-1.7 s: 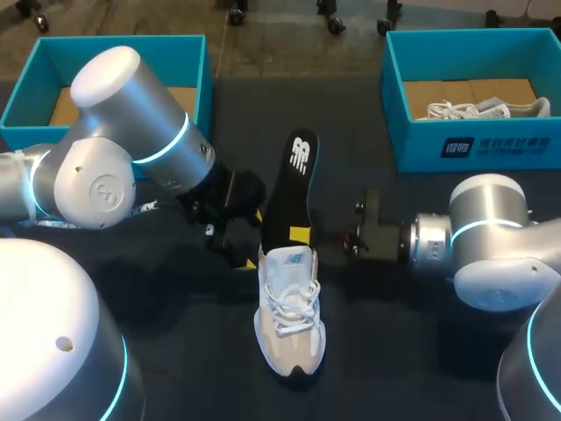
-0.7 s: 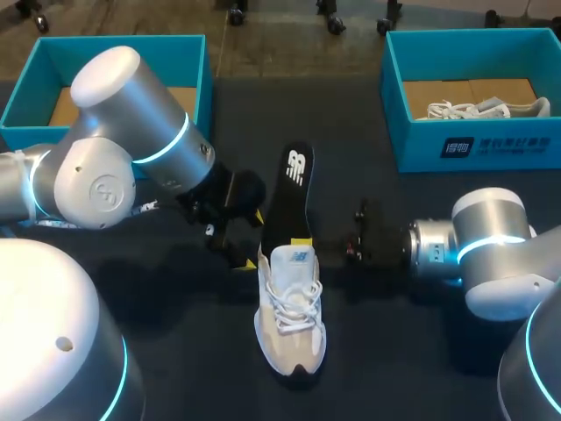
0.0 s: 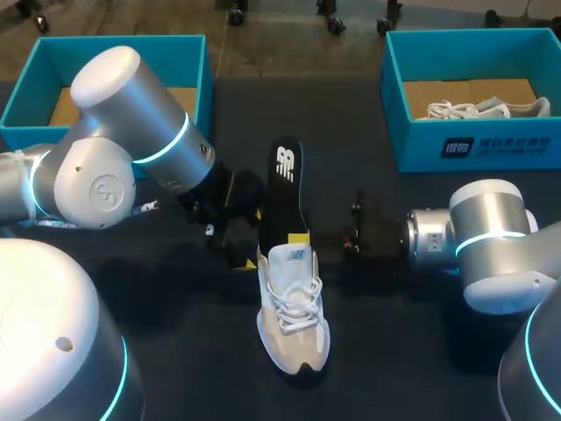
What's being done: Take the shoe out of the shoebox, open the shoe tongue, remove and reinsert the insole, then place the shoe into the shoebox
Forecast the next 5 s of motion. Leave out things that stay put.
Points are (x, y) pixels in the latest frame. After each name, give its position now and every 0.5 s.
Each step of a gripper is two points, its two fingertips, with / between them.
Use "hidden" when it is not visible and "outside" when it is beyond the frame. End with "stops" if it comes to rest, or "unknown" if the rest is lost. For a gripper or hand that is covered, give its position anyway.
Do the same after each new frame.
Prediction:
black insole: (285, 222) (285, 222) (286, 221) (287, 223) (287, 232) (288, 240) (289, 249) (290, 257) (291, 264) (291, 270) (292, 275)
robot's right gripper: (288, 242)/(288, 240) (284, 240)/(286, 238) (275, 225)/(277, 224) (281, 217)/(281, 217) (283, 238)/(284, 238) (279, 244)/(280, 245) (273, 231)/(275, 231) (277, 228)/(278, 228) (276, 248)/(276, 249) (273, 236)/(276, 238) (280, 225)/(281, 226)

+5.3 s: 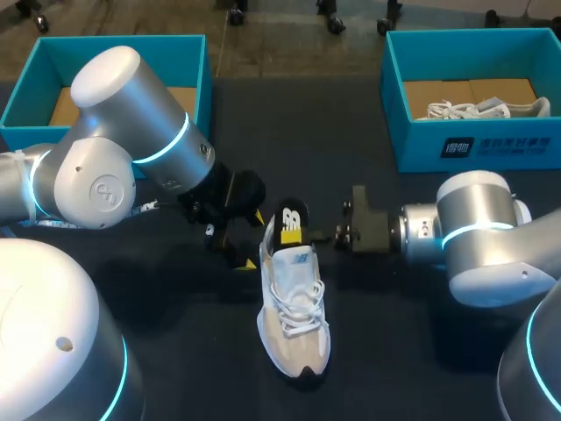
black insole: (292, 277) (291, 288) (291, 287) (292, 290) (293, 293) stops
robot's left gripper: (258, 228)/(251, 266) (258, 228)/(251, 266) (258, 228)/(251, 266) (258, 228)/(251, 266) (258, 228)/(251, 266) (258, 228)/(251, 266) (258, 228)/(251, 266) (256, 226)/(250, 264) (251, 223)/(242, 261) (239, 216)/(229, 253) (218, 206)/(207, 243)
robot's right gripper: (281, 243)/(281, 243) (274, 251)/(276, 253) (269, 233)/(272, 235) (276, 242)/(276, 242) (270, 249)/(272, 251) (272, 238)/(273, 239) (274, 248)/(275, 249) (266, 238)/(272, 241) (272, 233)/(277, 237) (281, 227)/(288, 229) (304, 210)/(311, 215)

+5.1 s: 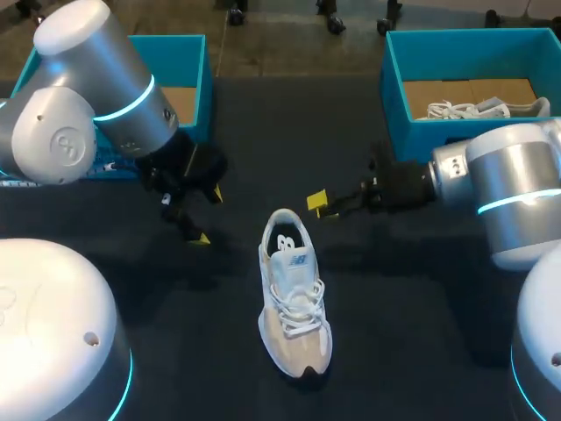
robot's left gripper: (216, 204)/(205, 242) (205, 198)/(192, 234) (192, 187)/(180, 222) (163, 163)/(152, 199) (125, 129)/(111, 165) (126, 129)/(111, 165) (111, 116)/(88, 151) stops
robot's right gripper: (309, 205)/(318, 212) (339, 178)/(353, 194) (346, 164)/(364, 179) (336, 161)/(345, 166) (320, 167)/(320, 167) (308, 171)/(308, 171) (269, 193)/(269, 193) (261, 197)/(261, 197) (263, 223)/(263, 223) (266, 231)/(266, 231) (276, 243)/(276, 243)

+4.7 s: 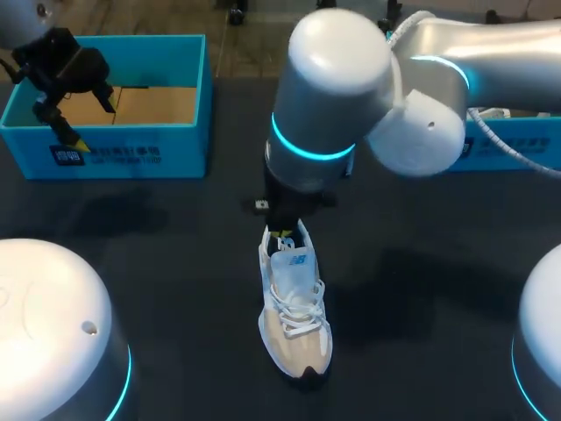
robot's right gripper: (278, 235)/(278, 235) (281, 240)/(281, 240) (283, 242)/(283, 242) (294, 242)/(294, 242) (304, 251)/(304, 251) (296, 254)/(296, 254) (292, 266)/(292, 266) (287, 265)/(287, 265) (278, 250)/(278, 250) (279, 251)/(279, 251) (278, 255)/(278, 255)

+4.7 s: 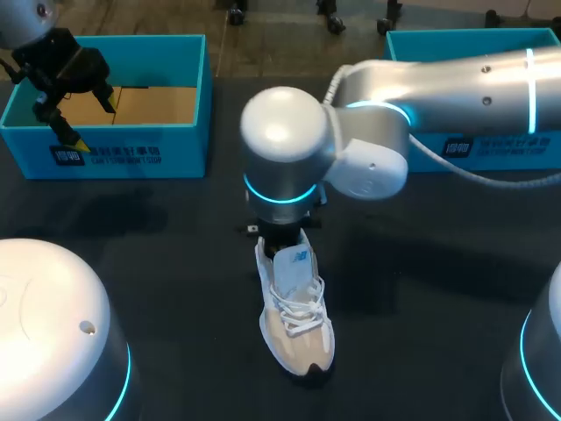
robot's right gripper: (277, 247)/(277, 247) (279, 259)/(279, 259) (282, 258)/(282, 258) (287, 265)/(301, 262) (265, 270)/(309, 258) (261, 265)/(306, 254) (258, 263)/(304, 250) (259, 264)/(305, 252) (256, 270)/(303, 259) (258, 263)/(306, 252) (258, 270)/(308, 260)

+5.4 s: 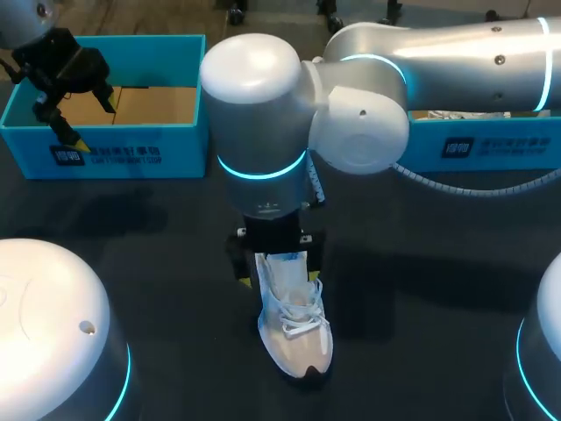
robot's right gripper: (253, 285)/(306, 280) (273, 278)/(292, 276) (280, 270)/(297, 269) (281, 263)/(299, 260) (281, 259)/(299, 257) (260, 238)/(298, 217) (261, 243)/(286, 207) (268, 243)/(269, 202) (278, 239)/(267, 199) (276, 241)/(268, 203) (283, 245)/(276, 207)

